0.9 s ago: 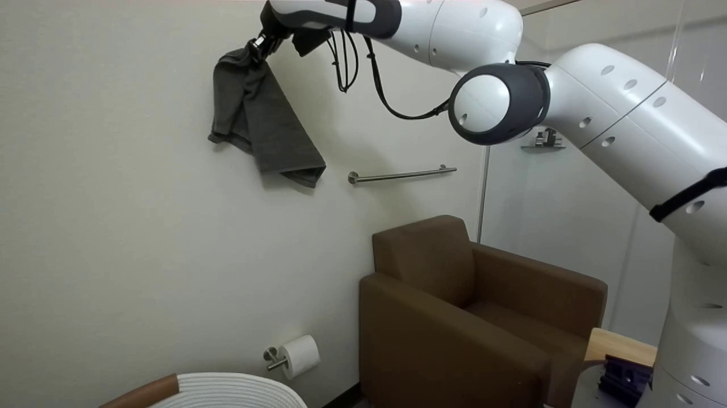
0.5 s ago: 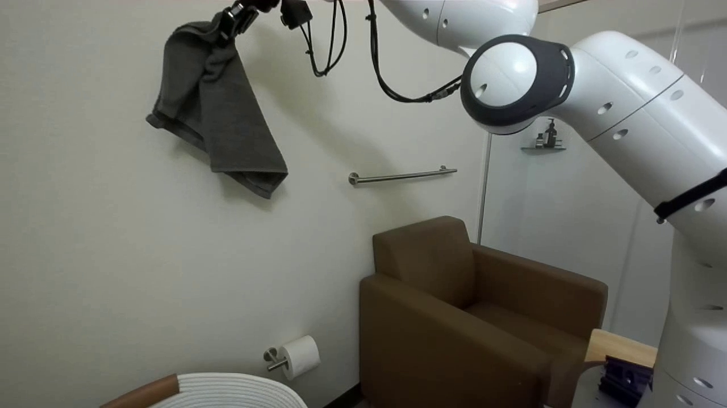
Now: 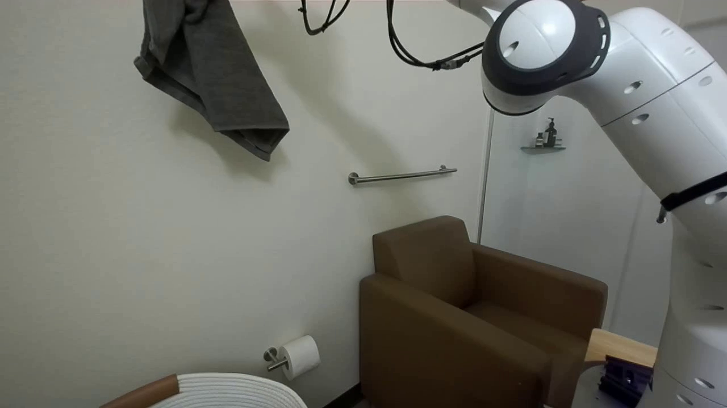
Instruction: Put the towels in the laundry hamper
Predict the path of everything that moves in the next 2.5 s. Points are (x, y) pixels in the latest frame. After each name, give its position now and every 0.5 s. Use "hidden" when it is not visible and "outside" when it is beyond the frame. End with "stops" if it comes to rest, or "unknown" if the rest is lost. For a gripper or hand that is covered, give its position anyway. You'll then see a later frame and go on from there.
dark gray towel: (207, 59) (193, 42) (161, 31) (252, 19) (261, 19) (249, 20)

